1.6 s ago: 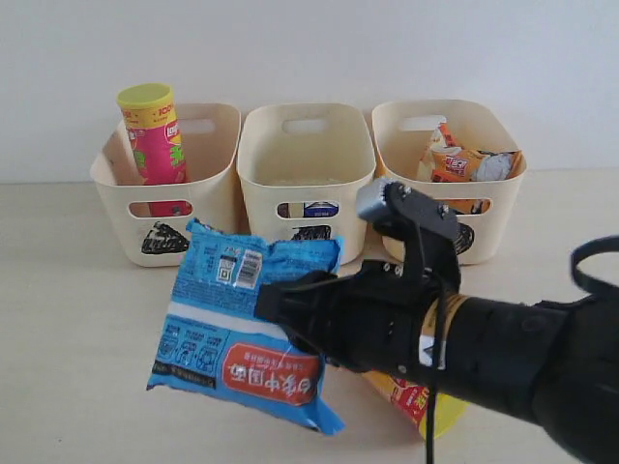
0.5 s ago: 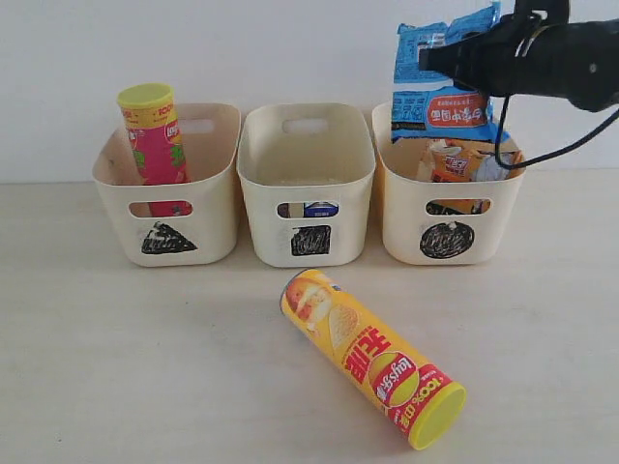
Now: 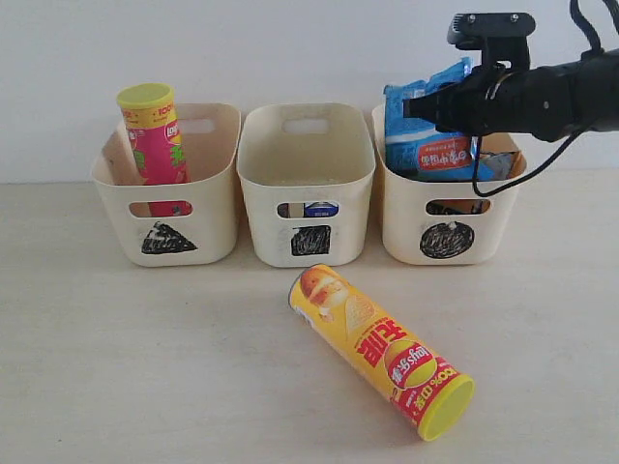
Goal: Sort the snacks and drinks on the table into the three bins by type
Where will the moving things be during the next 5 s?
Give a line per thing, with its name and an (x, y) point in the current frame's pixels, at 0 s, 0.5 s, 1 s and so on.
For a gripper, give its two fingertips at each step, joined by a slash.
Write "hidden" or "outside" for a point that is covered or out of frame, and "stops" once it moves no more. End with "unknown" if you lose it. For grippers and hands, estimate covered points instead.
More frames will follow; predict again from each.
blue snack bag: (435, 130) (437, 146) (438, 162) (440, 178) stops
yellow Lay's chip can: (381, 351) (379, 352) (378, 353) (376, 355) (375, 356) (374, 357) (376, 356) (376, 355) (375, 356) (382, 339) (400, 297)
robot's left gripper: outside outside outside outside outside outside outside (96, 170)/(97, 175) (298, 265)/(268, 338) (390, 304)/(335, 389) (397, 322)/(352, 390)
robot's right gripper: (430, 111)/(455, 110) (480, 97)/(482, 96) (513, 158)/(513, 158) outside outside outside outside stops

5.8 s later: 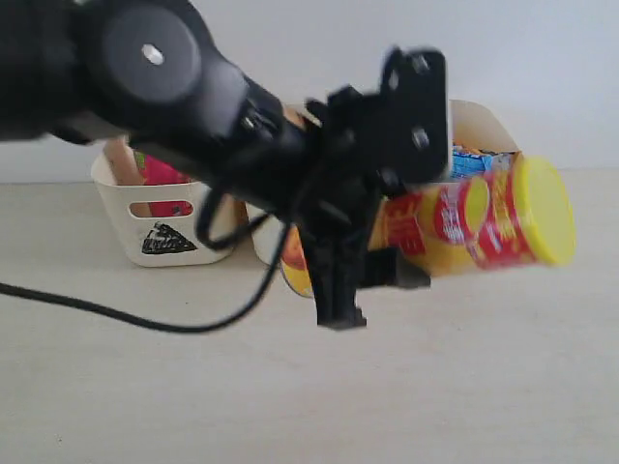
yellow Lay's chip can: (427, 230) (206, 105) (126, 77) (158, 97) (164, 127) (175, 178) stops
pink Lay's chip can: (160, 162) (160, 162) (159, 162) (157, 160) (156, 158) (151, 151) stops
robot's left gripper: (418, 198)/(426, 281) outside (103, 60)/(160, 63) (137, 93)/(187, 97) (137, 98)/(190, 100) (137, 49)/(140, 49) (48, 54)/(52, 53) outside outside outside outside

